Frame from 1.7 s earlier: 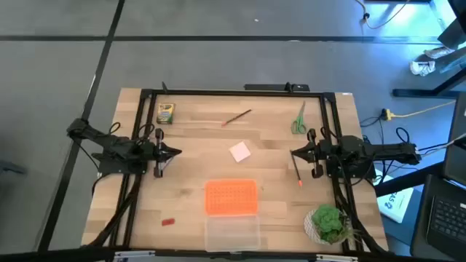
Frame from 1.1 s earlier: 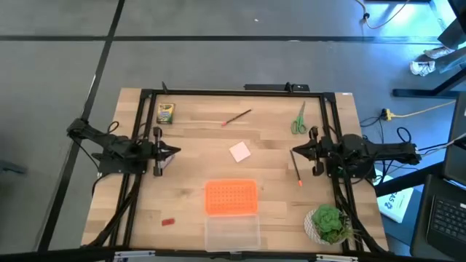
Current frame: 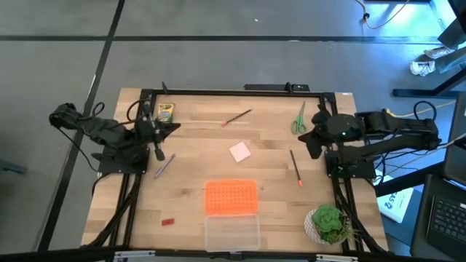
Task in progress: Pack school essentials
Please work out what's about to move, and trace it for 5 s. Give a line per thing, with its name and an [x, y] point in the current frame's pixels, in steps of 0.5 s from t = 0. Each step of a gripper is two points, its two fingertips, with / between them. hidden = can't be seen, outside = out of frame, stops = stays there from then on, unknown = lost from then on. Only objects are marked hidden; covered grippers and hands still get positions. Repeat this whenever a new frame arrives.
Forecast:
robot's left gripper: [182, 126]/[182, 126] [193, 129]/[193, 129] [197, 127]/[197, 127] stops
robot's right gripper: [298, 138]/[298, 138] [288, 137]/[288, 136] [287, 137]/[288, 136] [287, 129]/[294, 127] [289, 129]/[296, 127] [289, 129]/[296, 127] [289, 131]/[296, 129] [288, 134]/[294, 131] [287, 137]/[293, 134] stops

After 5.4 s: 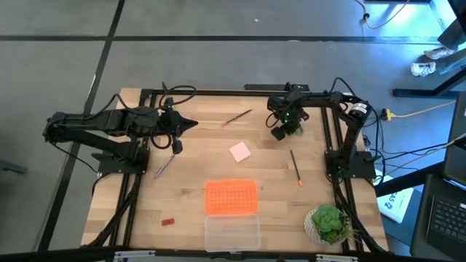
green-handled scissors: [296, 121] [288, 122] [282, 124] hidden [245, 130] [239, 142] [234, 164] [228, 189] [225, 210] [227, 222] [231, 225]
robot's left gripper: [198, 124]/[198, 124] [198, 124]/[198, 124] [198, 124]/[198, 124] [198, 124]/[198, 124] [197, 125]/[197, 125] [195, 127]/[195, 127] [193, 131]/[193, 131] [192, 144]/[192, 144] [190, 150]/[190, 150] [187, 160]/[187, 160] [185, 165]/[185, 165]
robot's right gripper: [289, 137]/[291, 136] [283, 138]/[284, 136] [275, 141]/[276, 140] [261, 141]/[262, 139] [256, 153]/[256, 151] [256, 168]/[256, 166] [248, 193]/[248, 191] [241, 217]/[240, 214] [248, 233]/[247, 231] [245, 242]/[244, 240] [252, 249]/[251, 247]

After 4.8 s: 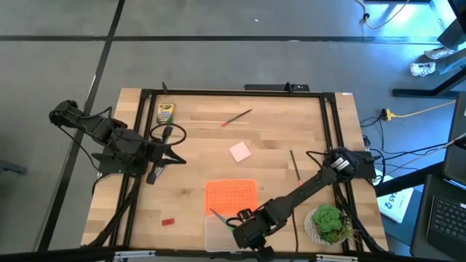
robot's left gripper: [186, 163]/[186, 163] [185, 165]/[185, 165] [185, 165]/[185, 165] [185, 165]/[185, 165] [185, 165]/[185, 165] [185, 165]/[185, 165] [185, 165]/[185, 165] [185, 163]/[185, 163] [180, 155]/[180, 155] [183, 140]/[183, 140] [186, 135]/[186, 135]
robot's right gripper: [249, 246]/[248, 244] [252, 247]/[250, 245] [252, 246]/[251, 244] [252, 245]/[250, 243] [253, 242]/[252, 240] [253, 242]/[251, 239] [249, 244]/[246, 238] [239, 226]/[239, 220] [245, 183]/[247, 178] [265, 147]/[268, 142] [283, 160]/[288, 158]

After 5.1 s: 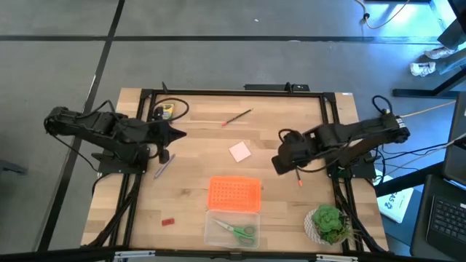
robot's right gripper: [286, 166]/[291, 164] [291, 178]/[295, 176] [292, 183]/[297, 181] [294, 181]/[297, 180] [296, 183]/[304, 180] [296, 183]/[304, 180] [299, 184]/[307, 181] [300, 184]/[305, 182] [301, 183]/[304, 182] [301, 183]/[302, 182] [290, 179]/[292, 178]

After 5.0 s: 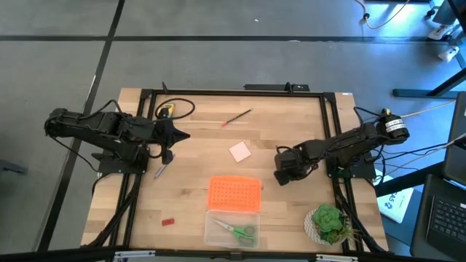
black pencil with orange eraser cap: hidden [267, 160] [242, 172] [234, 200] [231, 216] [231, 219] [232, 220] stops
robot's left gripper: [190, 137]/[190, 137] [189, 137]/[189, 137] [189, 137]/[189, 137] [189, 143]/[189, 143] [188, 147]/[188, 147] [187, 152]/[187, 152] stops
robot's right gripper: [290, 179]/[292, 178] [277, 175]/[278, 174] [259, 185]/[259, 184] [251, 207]/[251, 205] [248, 226]/[248, 224] [250, 226]/[250, 224] [250, 225]/[251, 223] stops

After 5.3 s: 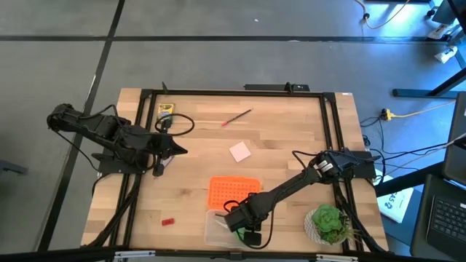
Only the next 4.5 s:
robot's left gripper: [187, 153]/[187, 153] [187, 150]/[187, 151] [184, 147]/[184, 147] [184, 137]/[184, 137] [182, 119]/[182, 119] [180, 112]/[180, 112] stops
robot's right gripper: [253, 225]/[254, 221] [247, 212]/[248, 208] [237, 170]/[239, 166] [229, 142]/[231, 138] [221, 123]/[221, 119] [220, 124]/[220, 119] [222, 131]/[221, 123] [224, 127]/[223, 120] [225, 125]/[223, 118] [225, 123]/[223, 117]

